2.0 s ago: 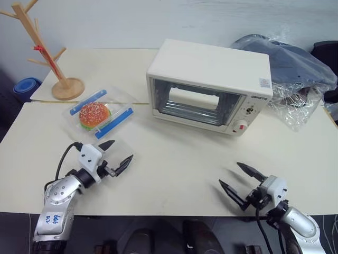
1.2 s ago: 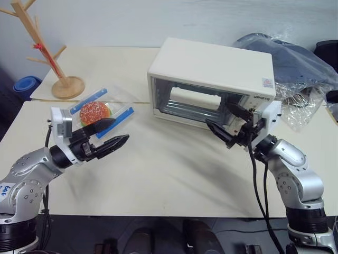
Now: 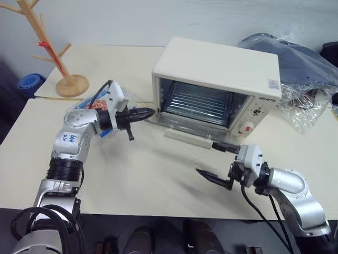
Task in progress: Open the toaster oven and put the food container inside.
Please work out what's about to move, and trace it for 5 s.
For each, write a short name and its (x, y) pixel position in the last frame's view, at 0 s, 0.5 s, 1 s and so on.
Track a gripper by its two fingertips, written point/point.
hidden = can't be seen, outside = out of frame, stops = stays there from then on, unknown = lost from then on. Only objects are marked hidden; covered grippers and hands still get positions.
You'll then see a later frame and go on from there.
glass toaster oven door with white handle: (191, 132) (191, 145) (186, 145) (191, 147) (187, 144) stops
clear food container with blue clips: (105, 112) (108, 111) (103, 113) (110, 110) (105, 112) (101, 110) (97, 115) (138, 130) (175, 133) (189, 137) (197, 131)
toy hamburger: (99, 113) (102, 113) (97, 115) (105, 112) (99, 113) (95, 113) (87, 120) (126, 126) (161, 129) (175, 130) (184, 125)
left gripper: (155, 111)/(155, 112) (162, 139)/(162, 140) (105, 131)/(124, 141) (27, 142)/(49, 135) (75, 117)/(77, 120) (81, 121)/(83, 124) (71, 120)/(72, 123) (110, 116)/(110, 119) (148, 118)/(148, 122) (165, 107)/(165, 110) (165, 114)/(166, 116)
right gripper: (211, 144)/(195, 169) (252, 151)/(237, 173) (227, 124)/(213, 152) (214, 123)/(203, 153) (217, 126)/(204, 155) (219, 131)/(206, 160) (220, 133)/(206, 161) (238, 145)/(223, 169) (245, 154)/(227, 177) (247, 157)/(228, 179) (229, 155)/(219, 169)

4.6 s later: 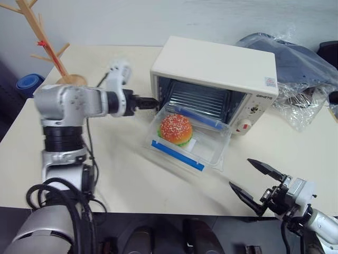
glass toaster oven door with white handle: (186, 144) (189, 145) (192, 146) (195, 145) (191, 143) (189, 143) (190, 144) (191, 144) (188, 142) (192, 141) (188, 131)
clear food container with blue clips: (189, 137) (199, 129) (208, 121) (209, 114) (205, 113) (198, 110) (199, 110) (202, 103) (200, 100) stops
toy hamburger: (175, 130) (186, 124) (195, 117) (197, 108) (192, 107) (184, 104) (185, 105) (190, 99) (189, 92) stops
left gripper: (158, 102)/(158, 104) (167, 117)/(168, 119) (175, 128)/(175, 130) (174, 125)/(175, 126) (168, 130)/(169, 131) (172, 130)/(173, 132) (175, 128)/(176, 130) (182, 117)/(182, 119) (170, 116)/(171, 122) (126, 135)/(130, 157) (124, 122)/(132, 144)
right gripper: (247, 159)/(229, 182) (225, 155)/(216, 166) (207, 149)/(206, 151) (213, 140)/(213, 141) (239, 131)/(238, 132) (229, 121)/(228, 123) (218, 139)/(217, 140) (207, 123)/(207, 125) (211, 125)/(211, 126) (244, 152)/(243, 154) (221, 145)/(220, 147)

